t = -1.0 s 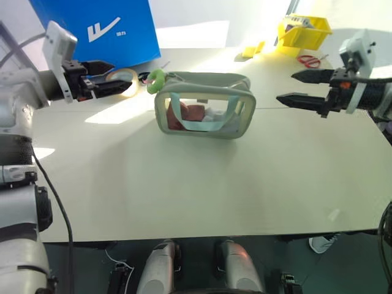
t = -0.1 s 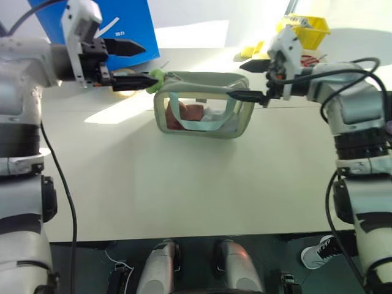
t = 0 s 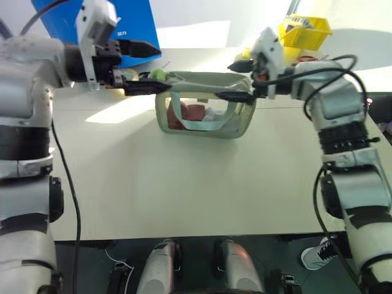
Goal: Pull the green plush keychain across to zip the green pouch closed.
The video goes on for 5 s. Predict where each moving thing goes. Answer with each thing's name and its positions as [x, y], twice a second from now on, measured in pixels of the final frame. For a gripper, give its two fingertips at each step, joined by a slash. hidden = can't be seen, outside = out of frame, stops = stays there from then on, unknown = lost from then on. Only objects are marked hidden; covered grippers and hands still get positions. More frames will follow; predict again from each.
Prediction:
green pouch with clear window: [205, 105] [203, 106] [197, 112] [190, 132] [191, 139] [192, 141] stops
green plush keychain: [156, 81] [155, 81] [146, 87] [131, 114] [133, 124] [131, 127] [132, 128] [132, 127] [135, 118] [150, 90] [169, 115]
left gripper: [161, 52]/[172, 86] [167, 49]/[177, 86] [146, 46]/[159, 81] [142, 49]/[154, 84] [146, 52]/[157, 87] [133, 68]/[144, 100] [117, 94]/[129, 120] [116, 113]/[129, 130] [130, 111]/[138, 120] [143, 85]/[146, 89] [159, 110]/[163, 119]
right gripper: [227, 67]/[214, 94] [212, 85]/[207, 96] [206, 94]/[202, 101] [201, 111]/[197, 121] [200, 114]/[198, 137] [232, 122]/[232, 149] [240, 131]/[234, 143] [239, 133]/[233, 142] stops

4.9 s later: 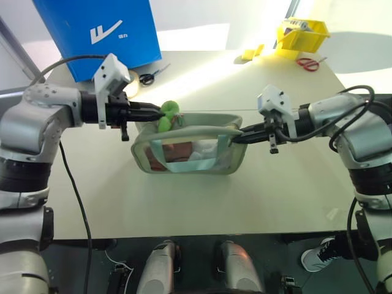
green pouch with clear window: [189, 143] [190, 142] [190, 142] [190, 140] [192, 139] [194, 138] [194, 139] [195, 138] [195, 136] [201, 135] [198, 138]
green plush keychain: [168, 116] [169, 114] [169, 112] [170, 107] [170, 108] [171, 109] [171, 110] [201, 95] [239, 78] [273, 105] hidden
left gripper: [162, 109]/[165, 115] [145, 116]/[152, 135] [141, 126]/[146, 140] [142, 127]/[146, 133] [143, 131]/[147, 137] [145, 131]/[149, 138] [146, 132]/[149, 138] [146, 132]/[150, 138] [147, 132]/[151, 138] [153, 133]/[157, 140] [151, 134]/[155, 141]
right gripper: [237, 131]/[232, 140] [237, 131]/[231, 140] [236, 130]/[231, 140] [235, 132]/[229, 143] [233, 96]/[230, 123] [198, 82]/[185, 100] [175, 96]/[169, 103] [207, 87]/[203, 91] [251, 71]/[249, 75] [282, 102]/[280, 105] [249, 148]/[246, 152]

